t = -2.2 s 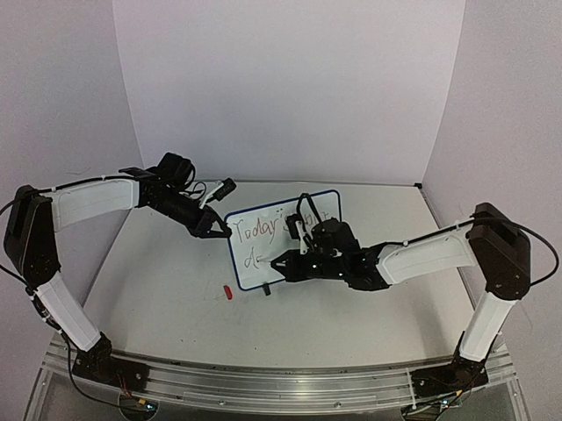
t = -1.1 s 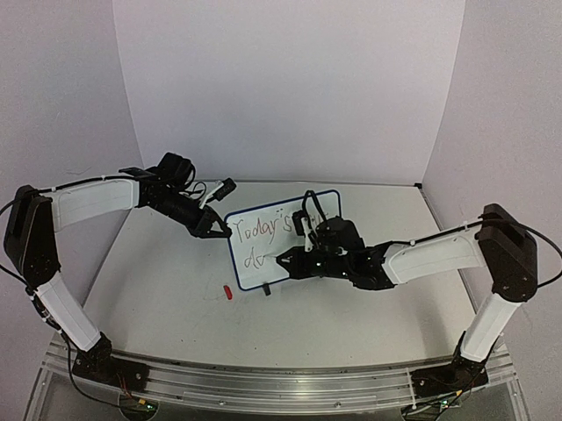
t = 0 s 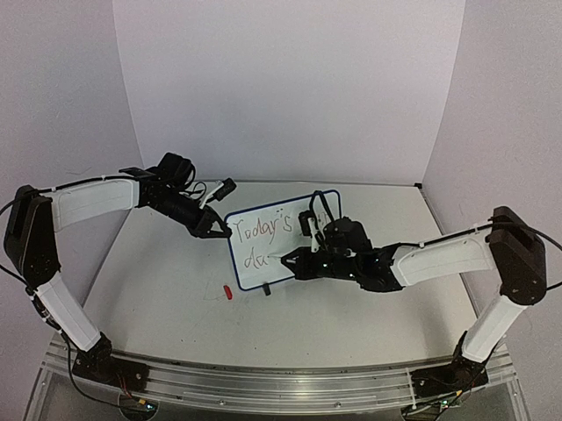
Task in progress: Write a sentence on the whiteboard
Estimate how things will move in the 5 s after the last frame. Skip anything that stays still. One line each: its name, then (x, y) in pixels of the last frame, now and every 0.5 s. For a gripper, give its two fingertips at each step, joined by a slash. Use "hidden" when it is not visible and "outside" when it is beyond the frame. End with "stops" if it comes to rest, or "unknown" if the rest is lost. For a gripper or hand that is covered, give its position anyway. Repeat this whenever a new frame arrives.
white marker pen: (288, 260) (289, 262) (290, 265) (292, 263) (294, 257) (293, 263) (292, 270) (297, 261) (302, 261) stops
right gripper: (281, 261)/(281, 257) (282, 263)/(282, 259) (283, 266)/(284, 261) (285, 264)/(285, 259) (287, 258)/(287, 254) (286, 265)/(287, 261) (284, 272)/(284, 268) (289, 263)/(289, 259) (294, 263)/(295, 259) stops

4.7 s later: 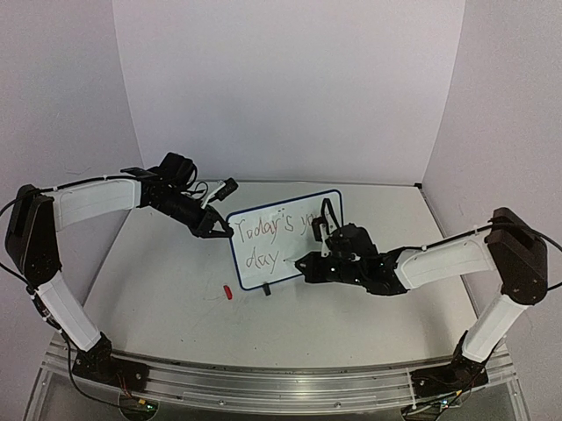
white marker pen: (302, 264) (305, 262) (322, 243) (343, 240) (363, 241) (383, 242) (382, 248) (383, 251) (383, 253) (384, 256) (385, 259)
red marker cap: (227, 292) (227, 292) (227, 292) (227, 292) (227, 292) (227, 292) (227, 292) (227, 292) (222, 298) (215, 306) (209, 315)
left gripper: (232, 236)/(233, 232) (232, 236)/(233, 232) (232, 237)/(233, 233) (227, 246)/(228, 242) (220, 257)/(222, 253) (214, 267)/(216, 263) (219, 279)/(223, 276) (220, 285)/(227, 282) (217, 293)/(224, 291) (211, 303)/(219, 301) (205, 313)/(215, 311)
right gripper: (294, 266)/(295, 261) (297, 264)/(298, 260) (315, 244)/(316, 239) (336, 240)/(337, 236) (356, 242)/(357, 237) (376, 243)/(378, 239) (375, 248)/(376, 244) (375, 251)/(376, 246) (375, 254)/(377, 249) (376, 257)/(378, 252) (377, 259)/(379, 254)

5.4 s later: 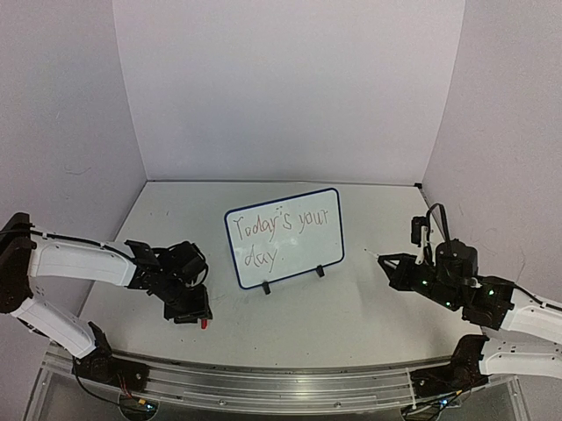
white marker pen: (385, 261) (387, 261) (387, 261) (385, 262) (383, 265) (382, 267) (380, 267) (379, 267) (378, 267) (373, 268) (366, 270)
red marker cap: (204, 322) (204, 322) (205, 322) hidden (221, 310) (222, 310) (223, 310) (224, 310) stops
left gripper: (201, 320)/(212, 318) (204, 324)/(216, 322) (219, 322)/(230, 320) (240, 311)/(248, 306) (233, 306)/(239, 299) (222, 315)/(227, 309) (222, 316)/(226, 310) stops
right gripper: (378, 261)/(379, 256) (379, 260)/(381, 255) (379, 260)/(381, 256) (377, 262)/(379, 257) (376, 265)/(377, 260) (374, 267)/(376, 261) (373, 267)/(374, 262) (371, 267)/(373, 263) (370, 267)/(371, 261) (365, 268)/(367, 264) (359, 271)/(360, 267)

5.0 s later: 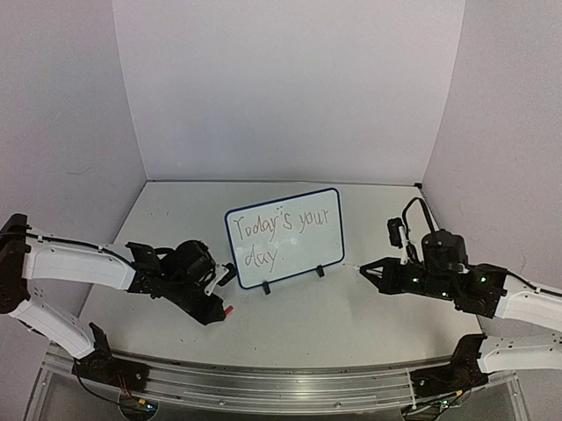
white marker pen: (366, 270) (337, 287) (322, 294) (311, 298) (304, 303) (300, 304) (297, 306) (295, 306) (292, 306) (291, 302) (291, 301)
red marker cap: (227, 311) (244, 317) (264, 310) (266, 315) (266, 316) (266, 316) (266, 317) (266, 317) (268, 313) (270, 310) (272, 308)
left gripper: (224, 318)/(224, 314) (239, 324)/(239, 319) (257, 317)/(256, 311) (258, 321)/(258, 316) (258, 322)/(258, 317) (258, 322)/(258, 317) (258, 323)/(258, 317) (258, 322)/(258, 317) (259, 319)/(260, 314) (261, 316)/(262, 310) (264, 313)/(264, 308)
right gripper: (359, 271)/(360, 267) (332, 291)/(332, 285) (321, 297)/(320, 292) (311, 300)/(310, 295) (304, 305)/(302, 300) (300, 307)/(298, 302) (297, 308)/(296, 303) (295, 309)/(293, 304) (292, 308)/(290, 303) (290, 305)/(289, 299) (290, 304)/(289, 298)

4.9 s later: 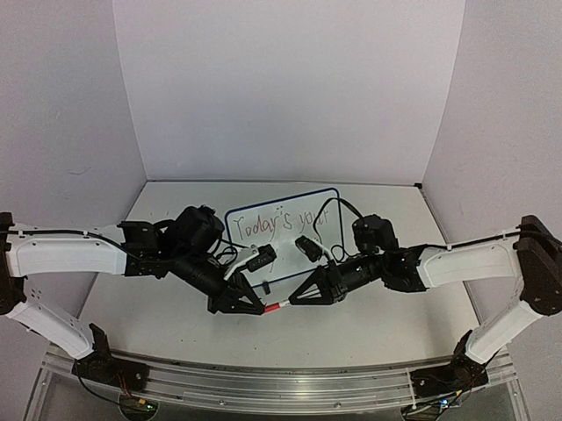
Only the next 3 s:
white marker pen: (291, 301) (292, 302) (308, 289) (348, 267) (379, 270) (375, 274) (375, 274)
red marker cap: (272, 308) (274, 308) (290, 294) (330, 270) (363, 269) (358, 265) (358, 265)
left gripper: (263, 313)/(263, 308) (266, 314)/(266, 308) (260, 300)/(261, 293) (235, 268)/(236, 261) (198, 251)/(200, 245) (176, 242)/(181, 235) (155, 226)/(156, 213)
right gripper: (290, 304)/(289, 298) (291, 305)/(290, 299) (307, 292)/(305, 287) (344, 270)/(344, 265) (384, 269)/(376, 264) (407, 260)/(387, 249) (419, 240)/(414, 228)

